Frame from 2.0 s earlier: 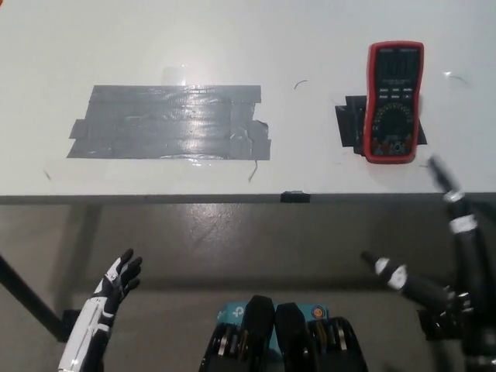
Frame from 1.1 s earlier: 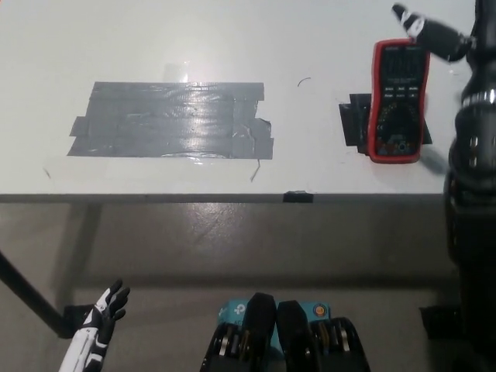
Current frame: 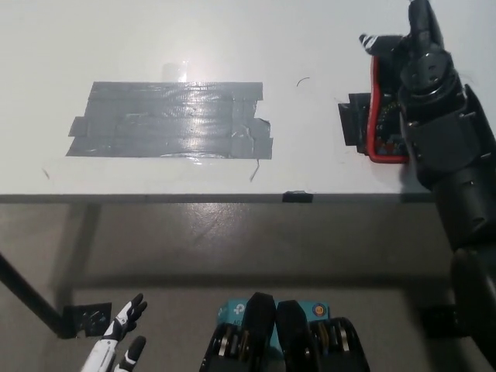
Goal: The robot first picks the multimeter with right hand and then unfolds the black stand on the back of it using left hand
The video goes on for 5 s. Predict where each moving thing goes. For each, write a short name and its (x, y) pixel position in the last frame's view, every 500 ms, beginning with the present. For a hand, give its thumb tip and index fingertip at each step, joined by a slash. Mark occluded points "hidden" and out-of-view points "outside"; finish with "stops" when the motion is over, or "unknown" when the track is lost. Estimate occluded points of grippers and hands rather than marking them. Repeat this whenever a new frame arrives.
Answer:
red and black multimeter: (398, 101) (398, 101) (398, 101) (398, 101) (398, 101) (396, 101) (397, 101) (398, 100) (398, 99) (401, 98) (378, 113)
left hand: (143, 337)/(146, 302) (143, 338)/(145, 302) (143, 339)/(144, 302) (141, 337)/(143, 301) (140, 336)/(141, 301) (139, 334)/(140, 299) (138, 333)/(140, 298) (137, 330)/(139, 294) (136, 322)/(139, 284) stops
right hand: (361, 36)/(415, 0) (363, 43)/(413, 0) (359, 33)/(410, 0) (360, 46)/(412, 0) (364, 54)/(417, 0) (362, 63)/(414, 12) (363, 69)/(415, 15) (368, 66)/(420, 18) (376, 57)/(429, 26) (398, 51)/(440, 46) (406, 71)/(433, 90)

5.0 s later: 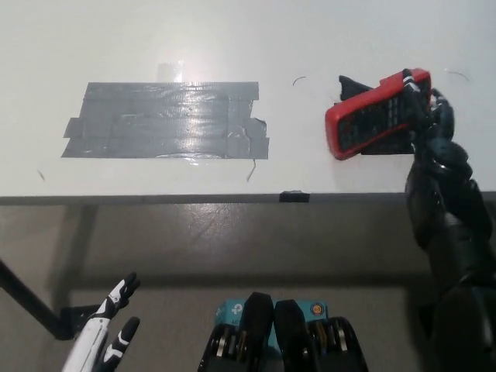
red and black multimeter: (378, 113) (381, 92) (383, 80) (356, 109) (324, 136) (328, 185) (336, 195) (329, 213) (335, 217) (338, 221) (343, 224)
left hand: (136, 318)/(139, 281) (137, 318)/(139, 281) (137, 317)/(139, 280) (133, 306)/(144, 239) (109, 315)/(133, 167) (70, 363)/(79, 157) (65, 370)/(39, 168) (152, 357)/(181, 63) (208, 301)/(232, 56) (238, 288)/(254, 71) (264, 298)/(267, 84)
right hand: (406, 71)/(433, 90) (423, 59)/(428, 85) (437, 50)/(428, 66) (411, 74)/(384, 79) (382, 71)/(342, 61) (386, 100)/(347, 76) (389, 110)/(346, 89) (379, 134)/(337, 111) (381, 136)/(339, 112) (383, 136)/(339, 112) (387, 136)/(343, 111)

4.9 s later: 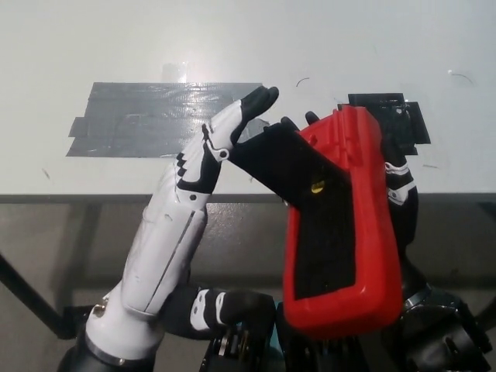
red and black multimeter: (343, 223) (344, 225) (344, 222) (350, 220) (355, 218) (356, 214) (361, 208) (365, 205) (365, 203) (363, 195) (369, 193)
left hand: (270, 303)/(276, 89) (240, 276)/(232, 66) (222, 281)/(188, 46) (224, 289)/(190, 62) (235, 304)/(205, 82) (248, 350)/(245, 126) (236, 370)/(261, 157) (234, 370)/(272, 175) (239, 370)/(242, 133) (269, 370)/(303, 167) (283, 370)/(321, 202)
right hand: (387, 136)/(343, 111) (387, 136)/(343, 111) (388, 131)/(343, 106) (398, 122)/(350, 100) (405, 117)/(355, 96) (408, 112)/(355, 90) (413, 105)/(359, 82) (417, 102)/(363, 79) (416, 101)/(363, 79) (417, 90)/(360, 67) (419, 86)/(357, 62)

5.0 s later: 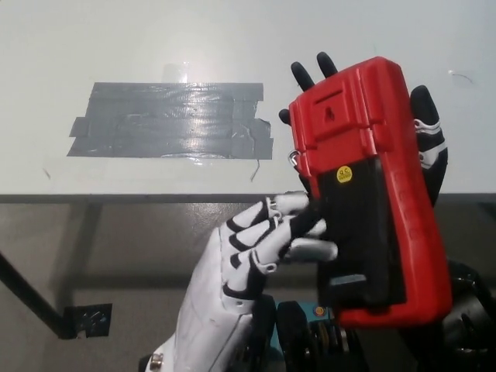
red and black multimeter: (369, 193) (372, 187) (386, 174) (413, 83) (415, 19) (378, 95) (380, 122) (382, 109) (380, 96) stops
left hand: (283, 370)/(321, 202) (279, 370)/(317, 207) (221, 370)/(236, 207) (180, 370)/(190, 209) (156, 370)/(159, 223) (155, 370)/(156, 234) (152, 370)/(153, 236) (144, 370)/(138, 233) (139, 370)/(119, 228) (141, 365)/(107, 219) (151, 339)/(116, 196)
right hand: (419, 86)/(357, 62) (423, 78)/(359, 57) (439, 72)/(376, 50) (464, 25)/(409, 18) (458, 0)/(421, 0) (403, 50)/(396, 63) (386, 68)/(408, 82) (385, 52)/(424, 35) (377, 27)/(425, 0) (358, 19)/(410, 0) (348, 76)/(399, 20)

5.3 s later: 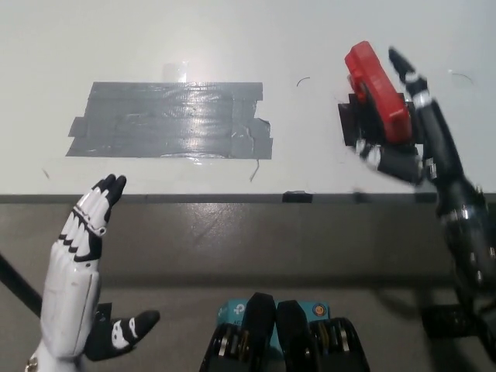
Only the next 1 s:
left hand: (158, 314)/(124, 177) (151, 288)/(126, 167) (100, 272)/(104, 181)
right hand: (349, 143)/(391, 49) (343, 225)/(406, 109) (335, 255)/(396, 157)

